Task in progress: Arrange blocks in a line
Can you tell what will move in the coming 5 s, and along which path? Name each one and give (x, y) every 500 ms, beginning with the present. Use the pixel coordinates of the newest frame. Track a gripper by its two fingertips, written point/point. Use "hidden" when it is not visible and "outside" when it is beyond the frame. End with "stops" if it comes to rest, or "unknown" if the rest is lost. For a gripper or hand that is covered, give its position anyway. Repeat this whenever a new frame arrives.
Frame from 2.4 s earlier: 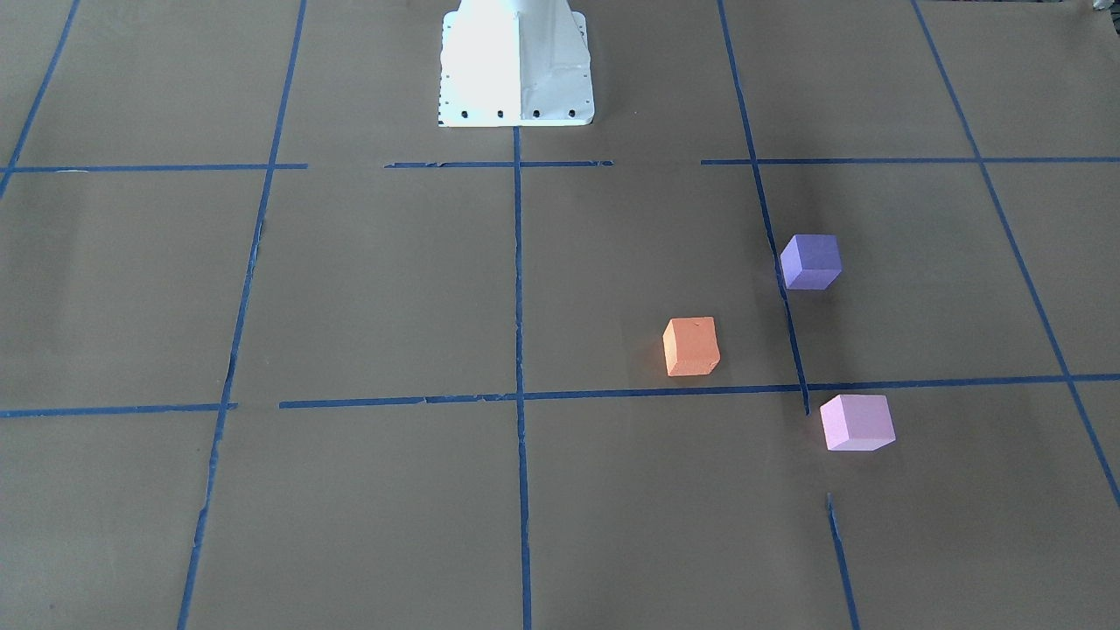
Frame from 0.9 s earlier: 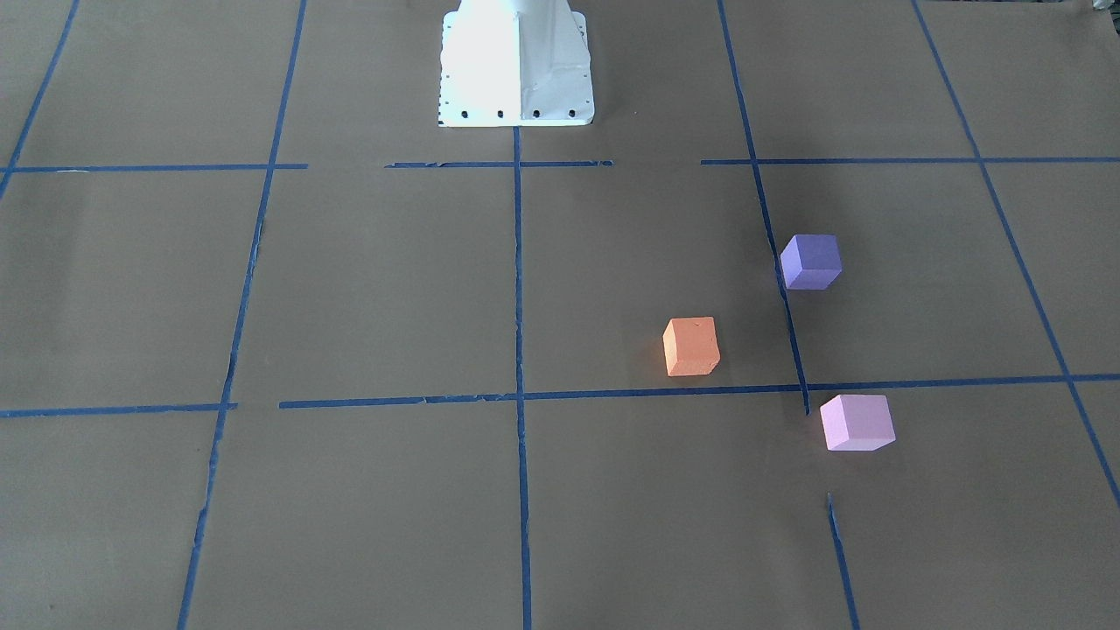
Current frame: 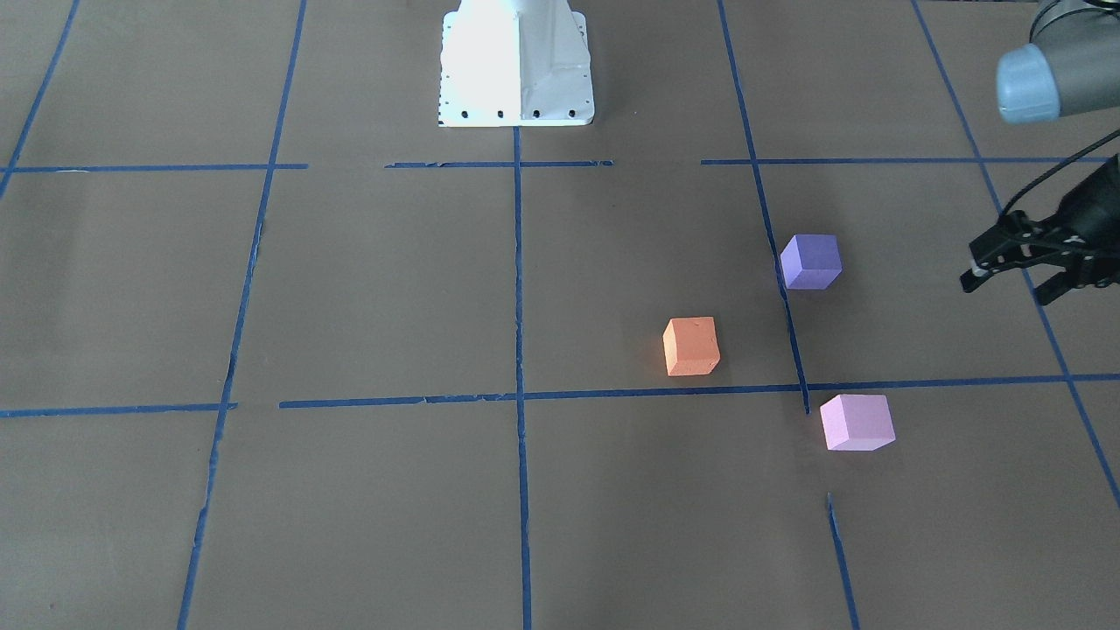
orange block: (691, 347) (691, 347) (691, 347) (691, 347) (691, 347) (690, 348) (693, 347) (704, 343) (715, 339) (758, 332) (818, 322)
robot's left gripper: (1036, 300)/(968, 287) (825, 317)/(757, 303) (764, 337)/(698, 328) (729, 336)/(665, 335) (724, 338)/(662, 338) (721, 347)/(661, 346) (719, 350)/(663, 349) (711, 352)/(668, 352) (712, 347)/(676, 347) (801, 328)/(765, 328) (877, 315)/(842, 314)

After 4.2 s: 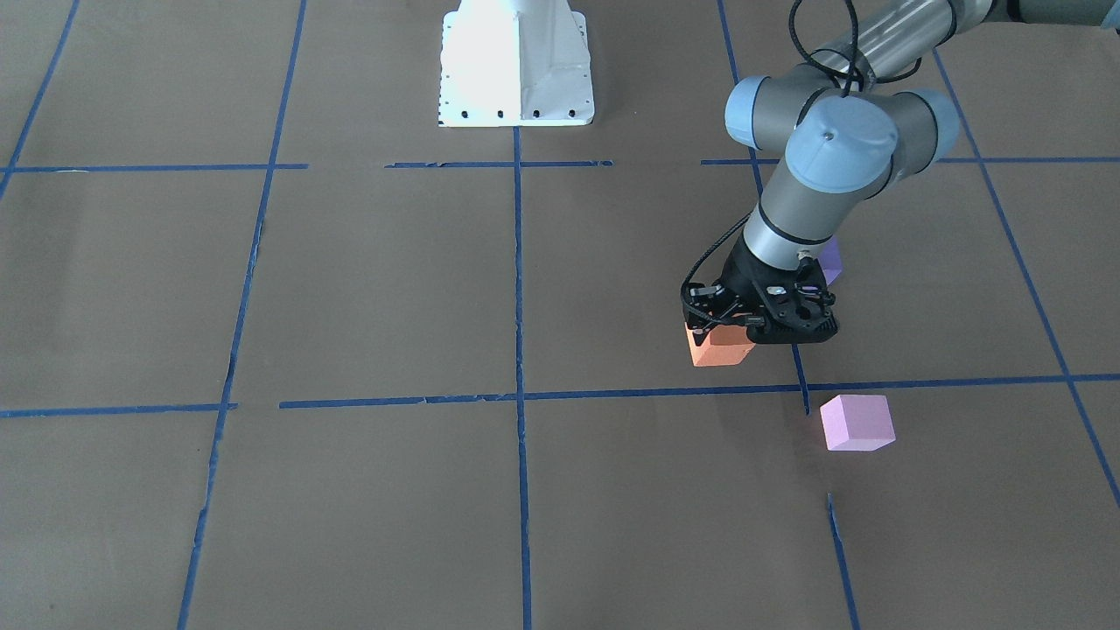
orange block: (719, 338) (780, 328) (840, 319) (861, 323) (853, 337) (847, 342) (841, 342) stops
robot's left gripper: (732, 340)/(696, 340) (844, 323)/(808, 322) (879, 315)/(845, 315) (874, 331)/(840, 330) (864, 346)/(832, 346) (855, 346)/(823, 346) (847, 346)/(815, 346) (846, 348)/(814, 348) (847, 348)/(814, 349) (863, 345)/(807, 346) (896, 331)/(836, 331)

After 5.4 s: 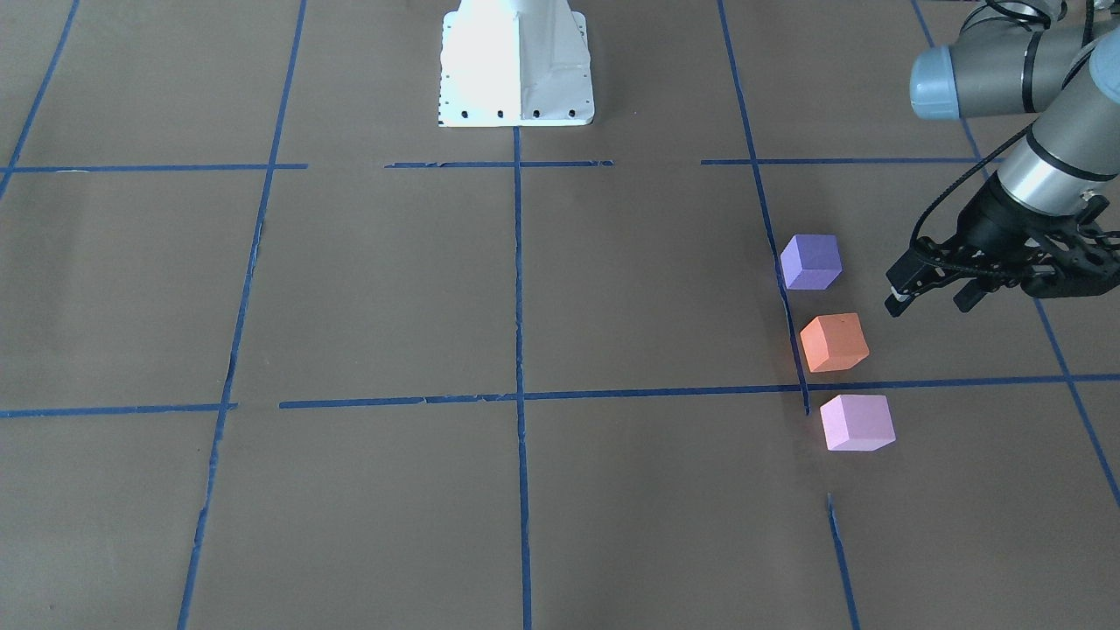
robot's left gripper: (954, 308)/(890, 311) (1052, 321)/(981, 316) outside outside outside outside outside outside outside stops

